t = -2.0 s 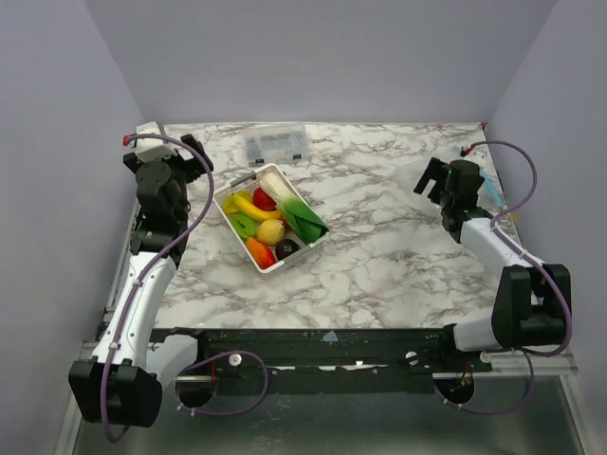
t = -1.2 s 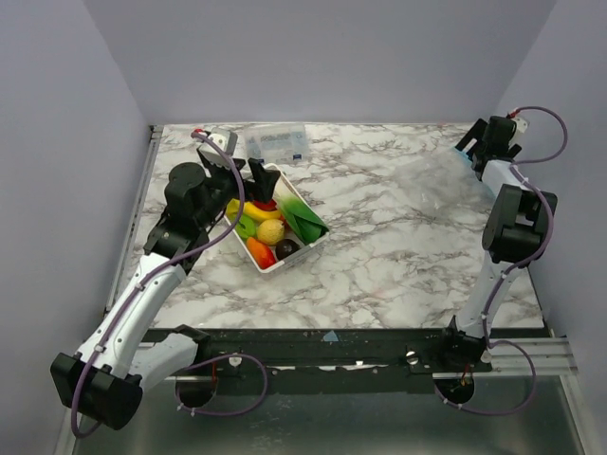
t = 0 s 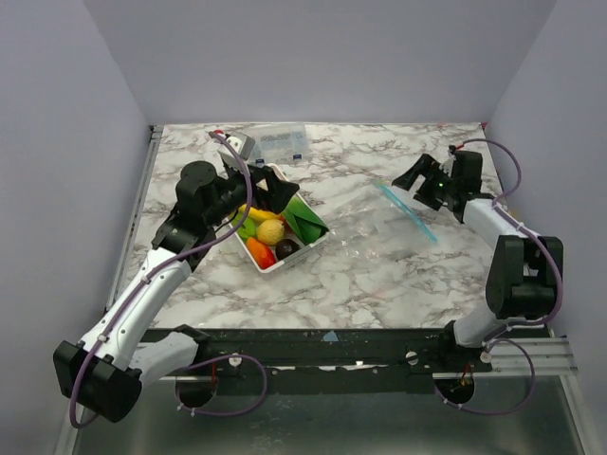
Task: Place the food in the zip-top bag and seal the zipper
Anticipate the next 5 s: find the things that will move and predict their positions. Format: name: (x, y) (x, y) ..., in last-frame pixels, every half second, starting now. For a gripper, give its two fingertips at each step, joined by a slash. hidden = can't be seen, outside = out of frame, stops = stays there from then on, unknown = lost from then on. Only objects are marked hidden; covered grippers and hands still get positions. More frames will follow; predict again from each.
clear zip-top bag with blue zipper: (378, 226) (378, 226) (378, 226) (378, 226) (378, 226) (378, 226) (378, 226) (378, 226) (378, 226) (382, 219) (395, 198)
left gripper: (269, 171)/(299, 188) (278, 164)/(309, 191) (282, 164)/(312, 195) (284, 164)/(315, 197) (289, 161)/(321, 198) (299, 155)/(332, 197) (300, 178)/(331, 222) (300, 193)/(328, 234) (304, 196)/(330, 240) stops
right gripper: (393, 183)/(415, 198) (400, 206)/(413, 214) (398, 209)/(411, 216) (404, 203)/(414, 209) (419, 189)/(425, 193) (431, 175)/(437, 181) (407, 204)/(416, 210) (400, 211)/(409, 215) (402, 211)/(408, 215) (403, 204)/(408, 206) (417, 183)/(421, 186)

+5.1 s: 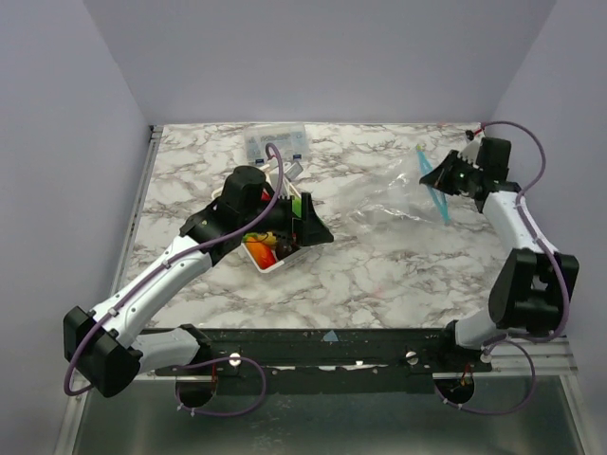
clear zip-top bag with blue zipper: (396, 195) (404, 190) (400, 199) (399, 200) (398, 200) (396, 203) (392, 204) (389, 203) (387, 208) (388, 210) (410, 210)
left gripper: (307, 194)/(334, 239) (307, 187)/(336, 231) (323, 174)/(351, 217) (350, 155)/(373, 196) (365, 155)/(380, 188) (369, 171)/(374, 189) (366, 176)/(368, 188) (361, 176)/(363, 185) (360, 177)/(362, 186) (362, 174)/(368, 192) (338, 165)/(353, 207)
right gripper: (419, 180)/(423, 183) (394, 198)/(398, 202) (381, 210)/(385, 213) (377, 204)/(380, 207) (375, 202)/(379, 206) (366, 201)/(370, 205) (362, 194)/(367, 199) (361, 185)/(367, 192) (363, 194)/(366, 202) (374, 202)/(377, 209) (398, 208)/(402, 214)

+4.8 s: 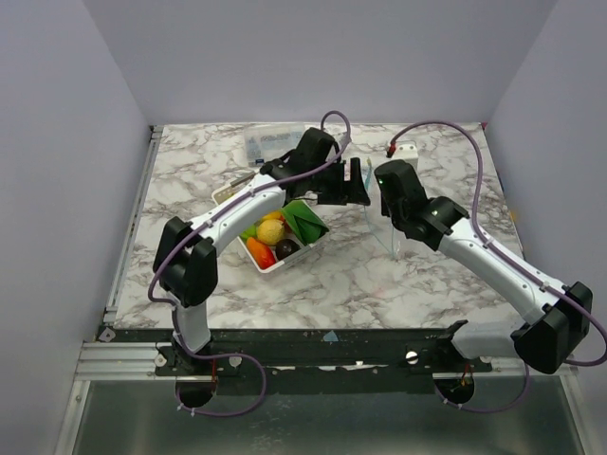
clear zip-top bag with blue zipper: (393, 211) (436, 208) (402, 236) (402, 229) (402, 227) (402, 227) (401, 227) (390, 223) (381, 225) (379, 224) (376, 220)
dark purple mangosteen: (286, 249) (286, 249) (286, 249) (286, 249) (287, 248) (285, 248) (283, 245) (308, 242) (348, 219) (354, 211) (345, 218)
left gripper: (357, 159)/(369, 203) (309, 173)/(328, 212) (289, 194)/(295, 234) (285, 220)/(284, 244) (294, 240)/(279, 249) (294, 244)/(277, 253) (287, 237)/(275, 252) (311, 230)/(305, 251) (350, 210)/(345, 225) (356, 202)/(353, 218) (345, 206)/(345, 226)
right gripper: (383, 209)/(387, 214) (420, 208)/(424, 213) (381, 231)/(384, 237) (388, 232)/(391, 237) (390, 233)/(393, 238) (389, 233)/(392, 238) (387, 231)/(390, 237) (376, 213)/(379, 219) (369, 212)/(372, 218) (368, 210)/(371, 214) (365, 206)/(368, 210)

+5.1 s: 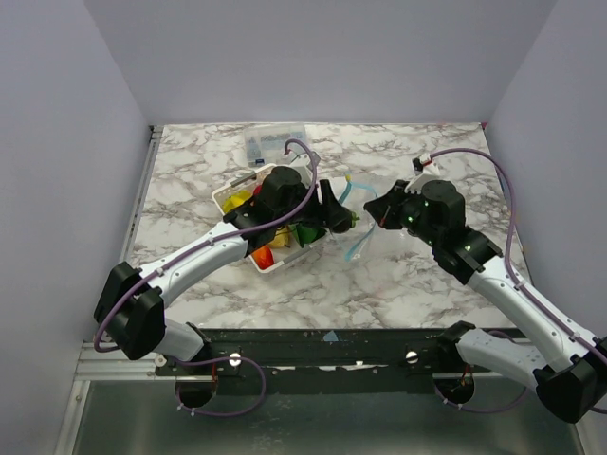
dark purple mangosteen: (342, 220) (374, 242) stops
yellow pear: (275, 235) (275, 235) (275, 235) (275, 235) (275, 235) (275, 235) (275, 235) (278, 231) (294, 220) (347, 216) (360, 217)
left gripper: (341, 207)/(342, 228) (336, 183)/(357, 221) (304, 180)/(332, 216) (280, 193)/(284, 230) (279, 213)/(264, 239) (289, 223)/(263, 236) (290, 226)/(265, 236) (289, 223)/(270, 233) (291, 208)/(297, 223) (339, 206)/(349, 222) (351, 204)/(363, 223)

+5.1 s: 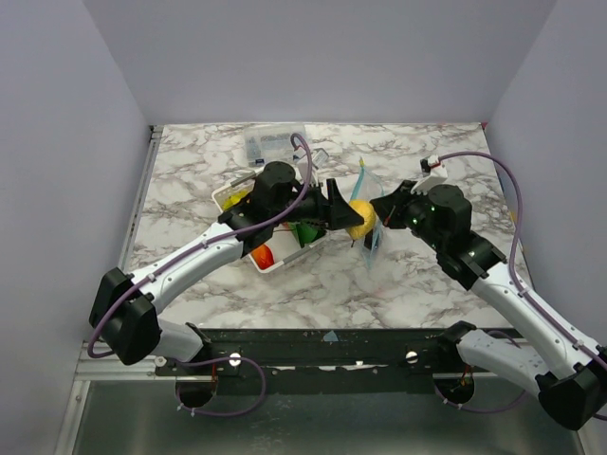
yellow pear: (359, 218) (354, 230) (356, 233) (356, 233) (358, 236) (363, 238) (370, 240) (379, 239) stops
left gripper: (351, 204)/(363, 223) (341, 200)/(358, 230) (331, 185)/(357, 228) (334, 210)/(348, 232) (346, 224)/(353, 235) (336, 212)/(350, 233) (319, 197)/(340, 230) (287, 197)/(300, 230) (277, 219)/(263, 242) (276, 239)/(247, 252) (271, 240)/(251, 249)
right gripper: (370, 201)/(373, 205) (368, 202)/(370, 205) (367, 203)/(370, 207) (367, 203)/(370, 207) (366, 204)/(368, 207) (368, 204)/(371, 208) (373, 205)/(376, 208) (384, 201)/(387, 205) stops

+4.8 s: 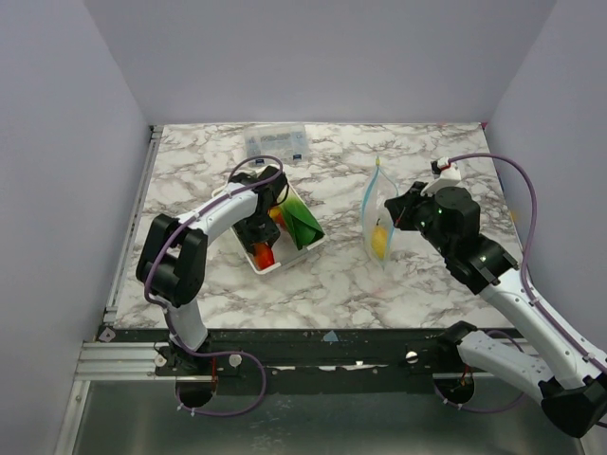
clear zip-top bag with blue zipper: (381, 214) (381, 214) (378, 215) (374, 215) (370, 215) (368, 216) (367, 217) (366, 218) (372, 223) (363, 243) (368, 218)
dark purple mangosteen: hidden hidden hidden hidden hidden hidden hidden hidden hidden (370, 279) (373, 244)
yellow pear: (379, 242) (379, 242) (376, 242) (373, 243) (368, 242) (365, 243) (369, 238) (368, 239) (379, 244) (356, 264) (359, 223)
red-orange mango: (262, 252) (260, 245) (281, 223) (342, 210) (361, 196) (360, 196) (368, 232) (369, 248) (377, 254) (374, 251) (380, 229)
left gripper: (271, 244)/(252, 252) (269, 233)/(249, 242) (282, 212)/(268, 226) (335, 204)/(335, 219) (355, 192)/(357, 206) (348, 181)/(363, 199) (336, 181)/(359, 201) (326, 191)/(355, 222) (350, 226)/(362, 240) (352, 234)/(356, 239) (349, 231)/(353, 234)
right gripper: (384, 202)/(387, 206) (384, 202)/(387, 206) (380, 202)/(383, 206) (375, 203)/(378, 207) (374, 202)/(377, 206) (372, 202)/(375, 206) (372, 202)/(375, 206) (372, 203)/(375, 206) (381, 199)/(384, 203) (366, 197)/(370, 202) (384, 187)/(386, 192)

